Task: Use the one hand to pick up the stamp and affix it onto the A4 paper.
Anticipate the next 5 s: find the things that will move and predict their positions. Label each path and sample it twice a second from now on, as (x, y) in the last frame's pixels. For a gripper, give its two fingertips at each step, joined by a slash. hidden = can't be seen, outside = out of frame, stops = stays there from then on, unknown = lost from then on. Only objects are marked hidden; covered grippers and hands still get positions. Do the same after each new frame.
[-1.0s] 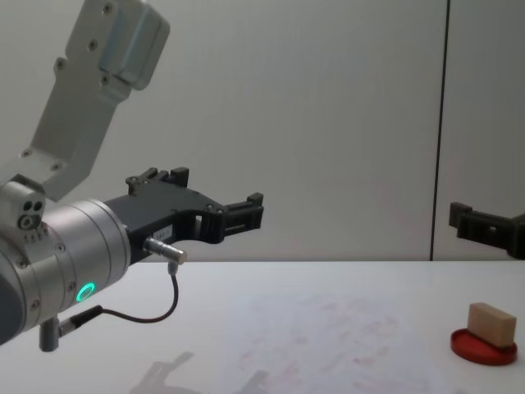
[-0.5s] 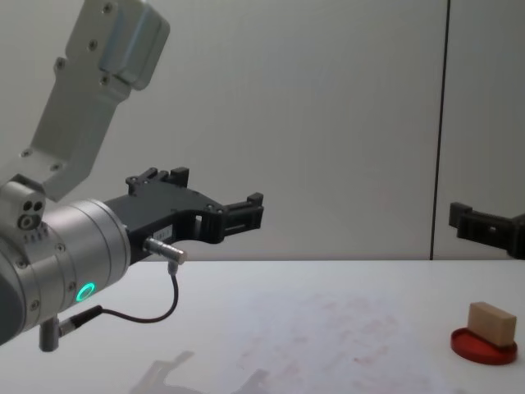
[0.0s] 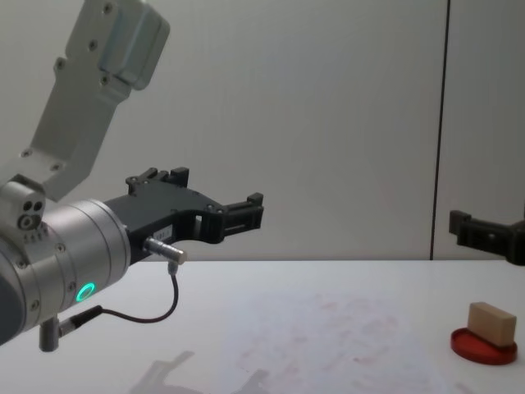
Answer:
wooden stamp block: (491, 325) (491, 325) (491, 325) (491, 325) (491, 325) (491, 325) (475, 296) (449, 273) (386, 268) (366, 305) (347, 342)
right gripper: (455, 222)/(523, 214) (459, 248)/(523, 237) (463, 277)/(523, 270) (464, 300)/(523, 295) (464, 313)/(520, 309) (474, 327)/(500, 321) (463, 298)/(486, 294) (442, 275)/(463, 271) (380, 272)/(399, 268) (360, 310)/(381, 305) (341, 349)/(362, 343)

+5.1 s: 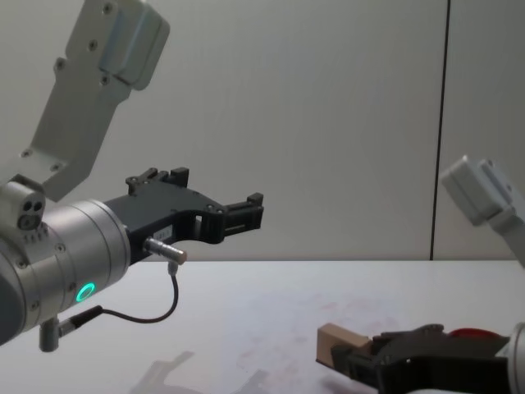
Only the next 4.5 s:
wooden stamp block: (343, 349) (341, 368) (340, 375) (348, 348) (381, 294) (433, 271) (474, 278) (487, 297) (489, 312) (491, 327)
right gripper: (337, 357)/(358, 351) (335, 376)/(357, 369) (334, 382)/(356, 375) (342, 355)/(364, 349) (374, 300)/(396, 295) (425, 274)/(447, 270) (465, 283)/(487, 279) (478, 303)/(500, 298) (477, 319)/(501, 314) (476, 335)/(501, 329)

